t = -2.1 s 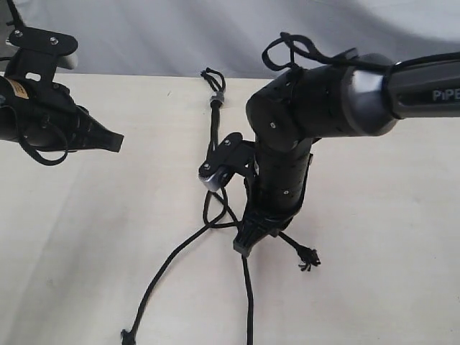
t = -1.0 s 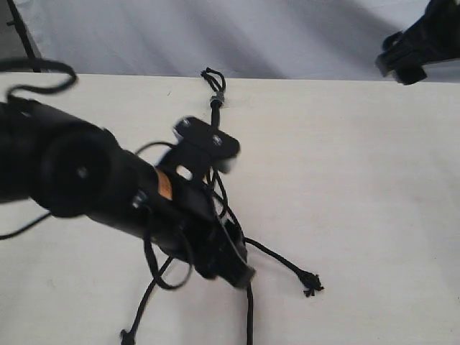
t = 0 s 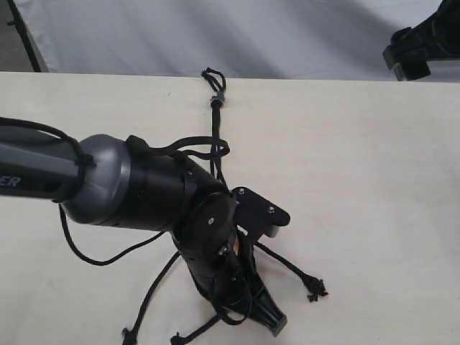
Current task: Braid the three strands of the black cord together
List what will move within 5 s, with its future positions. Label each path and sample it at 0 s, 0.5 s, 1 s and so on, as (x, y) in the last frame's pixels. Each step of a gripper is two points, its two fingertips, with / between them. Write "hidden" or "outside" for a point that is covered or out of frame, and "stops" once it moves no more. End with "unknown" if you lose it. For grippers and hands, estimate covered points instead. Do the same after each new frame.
robot's left gripper: (246, 309)/(247, 310) (214, 284)/(215, 286) (174, 262)/(174, 263) (203, 311)/(203, 313) (165, 253)/(165, 255) (157, 252)/(157, 253) (196, 307)/(197, 308) (196, 299)/(207, 323) (205, 205)/(218, 221) (116, 59)/(116, 59) (76, 20)/(76, 20)
robot's right gripper: (401, 75)/outside (399, 76)/outside (395, 78)/outside (395, 78)/outside (395, 78)/outside (395, 78)/outside (394, 75)/(459, 50) stops

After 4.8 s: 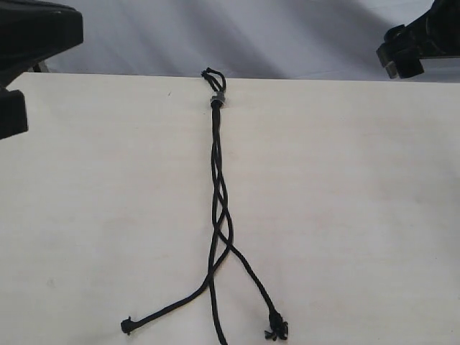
robot's left gripper: (82, 25)/(82, 25) (70, 19)/(71, 19) outside outside outside outside outside stops
robot's right gripper: (393, 73)/(458, 48) (392, 73)/(458, 48) (392, 73)/(458, 48) (392, 73)/(458, 48) (392, 73)/(458, 48) (392, 73)/(458, 48) (392, 73)/(458, 48) (392, 73)/(458, 48) (355, 48)/(420, 52) (355, 152)/(417, 156) (397, 230)/outside

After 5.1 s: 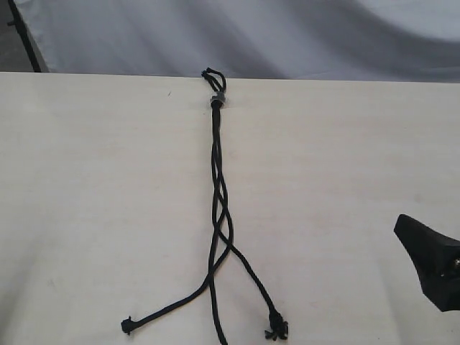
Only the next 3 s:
robot's right gripper: (402, 225)/outside outside outside outside stops

